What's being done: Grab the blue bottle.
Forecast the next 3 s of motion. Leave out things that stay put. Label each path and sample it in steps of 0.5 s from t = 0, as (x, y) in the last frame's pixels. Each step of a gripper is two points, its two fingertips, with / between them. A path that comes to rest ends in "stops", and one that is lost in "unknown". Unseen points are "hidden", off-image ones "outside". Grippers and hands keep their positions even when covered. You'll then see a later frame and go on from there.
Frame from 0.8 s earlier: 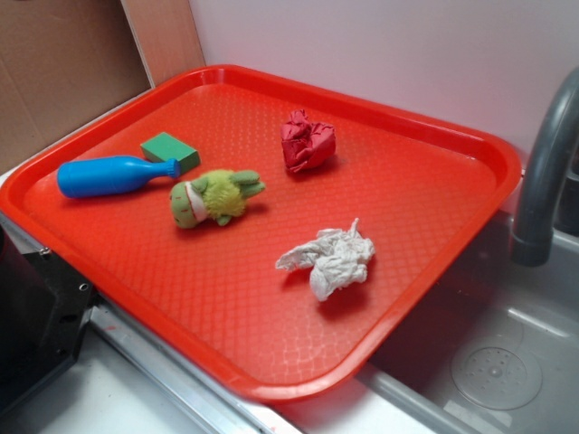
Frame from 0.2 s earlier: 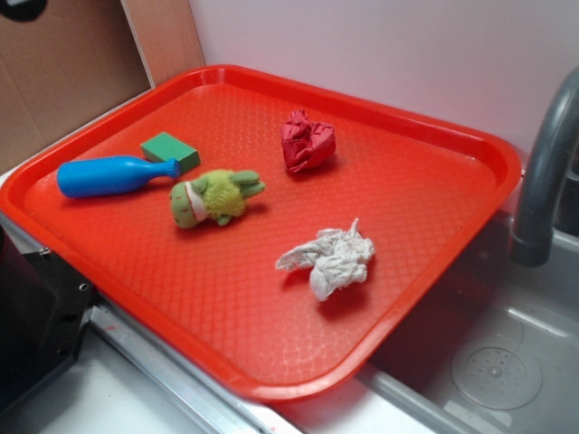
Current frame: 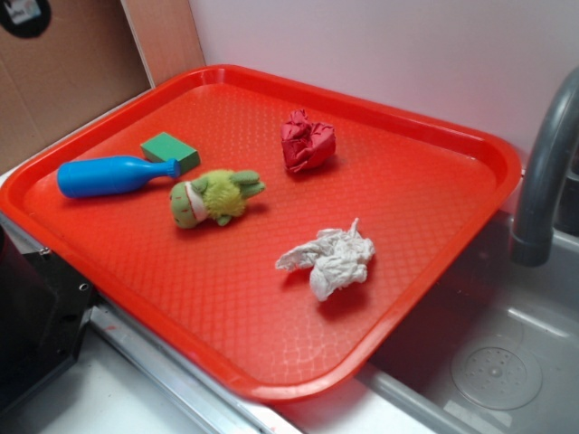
blue plastic bottle: (114, 176) (114, 176) (114, 176) (114, 176) (111, 181) (103, 171) (98, 165)
robot's right gripper: (2, 0)/(39, 22) (31, 20)/(47, 60) (79, 83)/(87, 130) (113, 138)/(119, 184) (108, 163)/(112, 209) (111, 171)/(115, 206) (108, 130)/(133, 159)

